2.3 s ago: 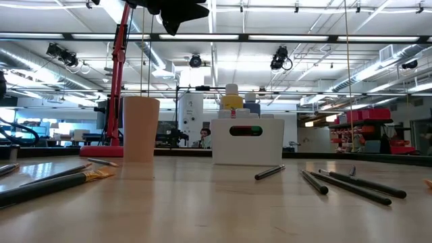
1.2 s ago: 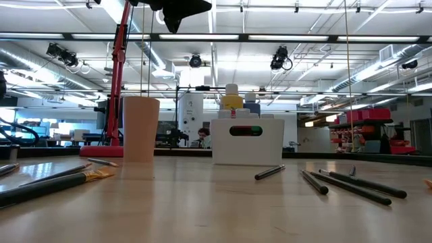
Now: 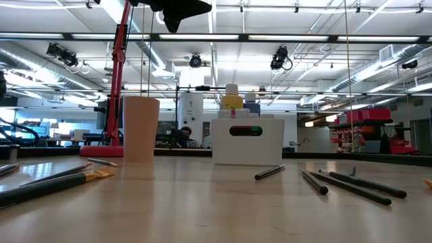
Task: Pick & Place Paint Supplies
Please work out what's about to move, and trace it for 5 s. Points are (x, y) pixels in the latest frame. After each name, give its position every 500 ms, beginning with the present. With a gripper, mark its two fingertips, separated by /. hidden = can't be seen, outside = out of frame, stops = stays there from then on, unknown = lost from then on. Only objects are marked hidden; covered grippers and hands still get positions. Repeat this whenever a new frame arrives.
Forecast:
green paint bottle: hidden hidden (325, 28) (263, 53) (253, 71) (260, 85) (263, 111) (257, 131) (254, 135) stops
robot's left gripper: (211, 8)/outside (211, 7)/outside (211, 8)/outside (198, 35)/(193, 28) (191, 46)/(186, 38) (186, 46)/(180, 36) (188, 44)/(183, 35) (191, 40)/(187, 31) (191, 40)/(187, 31) (191, 40)/(187, 30) (170, 45)/(164, 32)
robot's right gripper: outside outside outside (247, 23)/(246, 29) (234, 65)/(236, 67) (243, 68)/(245, 71) (245, 96)/(248, 97) (239, 110)/(242, 110) (236, 107)/(240, 107) (234, 66)/(236, 71) (241, 35)/(236, 47)

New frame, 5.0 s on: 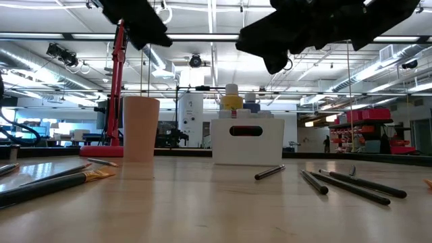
large paintbrush with gold ferrule: (53, 187) (53, 187) (53, 187) (53, 186) (54, 186) (63, 178) (70, 175) (74, 176) (78, 176) (83, 171) (88, 166)
robot's left gripper: (170, 45)/(164, 32) (146, 49)/(142, 27) (124, 121)/(132, 107) (109, 153)/(123, 142) (99, 177)/(114, 168) (124, 171)/(125, 171) (134, 165)/(135, 165) (153, 161)/(158, 156) (154, 180)/(167, 169) (156, 192)/(160, 189) (168, 185)/(169, 185)
robot's right gripper: (241, 35)/(236, 47) (252, 19)/(243, 34) (254, 22)/(244, 35) (254, 22)/(244, 35) (254, 24)/(245, 37) (255, 25)/(245, 38) stops

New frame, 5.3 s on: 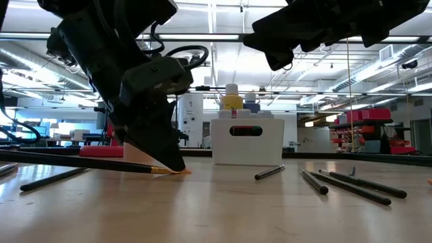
large paintbrush with gold ferrule: (91, 163) (126, 111) (145, 56) (155, 54) (154, 94) (153, 120) (149, 122) stops
thin black paintbrush: (58, 177) (84, 176) (106, 175) (121, 175) (134, 175) (146, 175) (150, 176) (144, 176) stops
robot's left gripper: (172, 178)/(172, 178) (180, 84)/(181, 84) (161, 22)/(161, 22) (168, 25)/(168, 25) (173, 66)/(174, 66) (176, 88)/(177, 88) (183, 79)/(188, 82) (193, 36)/(199, 33) (165, 72)/(171, 65) (85, 109)/(93, 105) (20, 115)/(35, 115)
robot's right gripper: (253, 29)/(244, 42) (254, 32)/(245, 44) (256, 37)/(246, 50) (256, 37)/(247, 50) (260, 42)/(250, 54) (261, 41)/(251, 54) (261, 41)/(251, 54) (261, 41)/(251, 54) (260, 40)/(250, 53) (262, 44)/(251, 56) (262, 44)/(252, 56)

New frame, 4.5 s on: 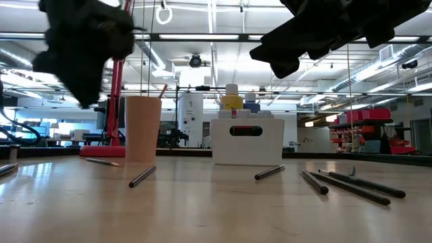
paintbrush with silver ferrule: (3, 171) (3, 171) (3, 171) (3, 171) (3, 171) (3, 171) (24, 155) (76, 115) (128, 75) (152, 37) (156, 55)
robot's left gripper: (85, 109)/(93, 105) (20, 115)/(35, 115) (1, 144)/(19, 148) (11, 146)/(32, 148) (6, 146)/(29, 148) outside/(23, 174) (20, 173)/(22, 173) (91, 148)/(92, 148) (160, 52)/(160, 52) outside (174, 30)/(175, 30)
robot's right gripper: (262, 44)/(251, 56) (262, 44)/(252, 56) (261, 42)/(250, 51) (257, 32)/(245, 36) (256, 29)/(243, 31) (256, 29)/(243, 31) (256, 29)/(243, 31) (256, 29)/(243, 31) (256, 29)/(243, 32) (256, 28)/(244, 37) (256, 28)/(245, 38)

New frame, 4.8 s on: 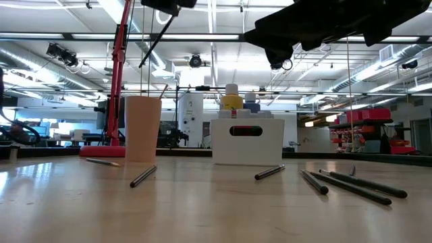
paintbrush with silver ferrule: (158, 38) (152, 80) (148, 106) (148, 117) (148, 123) stops
slender dark paintbrush: (352, 174) (352, 174) (352, 174) (352, 174) (352, 174) (352, 174) (352, 174) (349, 173) (346, 173) (334, 169) (276, 121)
black paintbrush: (365, 184) (365, 184) (365, 184) (365, 184) (365, 184) (365, 184) (365, 184) (365, 184) (365, 184) (342, 181) (361, 181)
robot's left gripper: (176, 14)/(176, 14) (162, 54)/(163, 54) (157, 79)/(159, 78) (158, 85)/(161, 86) (160, 79)/(168, 80) (178, 48)/(184, 47) (176, 47)/(183, 46) (177, 48)/(183, 48) (178, 49)/(184, 49) (181, 50)/(186, 50) (189, 53)/(194, 50)
robot's right gripper: (256, 28)/(245, 38) (256, 29)/(245, 40) (256, 29)/(245, 39) (256, 29)/(245, 39) (261, 41)/(250, 50) (325, 91)/(308, 95) (372, 154)/(354, 152) (364, 169)/(346, 164) (362, 175)/(350, 172) (364, 166)/(363, 166) (268, 60)/(268, 60)

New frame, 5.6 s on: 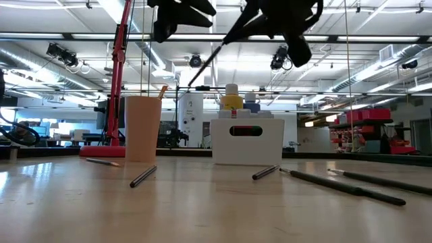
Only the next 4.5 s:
slender dark paintbrush: (207, 63) (195, 47) (183, 31) (170, 21) (160, 33) (149, 80) (145, 114) (146, 124) stops
long black paintbrush: (348, 187) (348, 187) (348, 187) (348, 187) (351, 187) (360, 187) (371, 187) (377, 186) (382, 185) (384, 185)
black paintbrush: (383, 182) (394, 183) (404, 184) stops
robot's left gripper: (211, 24)/(214, 14) (208, 29)/(211, 19) (208, 25)/(209, 23) (203, 22)/(203, 20) (176, 11)/(177, 10) (155, 67)/(156, 66) (156, 85)/(158, 84) (155, 85)/(157, 84) (164, 64)/(164, 61) (168, 58)/(167, 56)
robot's right gripper: (225, 40)/(225, 40) (213, 12)/(213, 12) (214, 13)/(213, 12) (217, 18)/(216, 11) (201, 8)/(203, 7) (189, 4)/(190, 5) (186, 15)/(189, 17) (193, 32)/(194, 36) (205, 53)/(206, 56) (291, 119)/(285, 120)

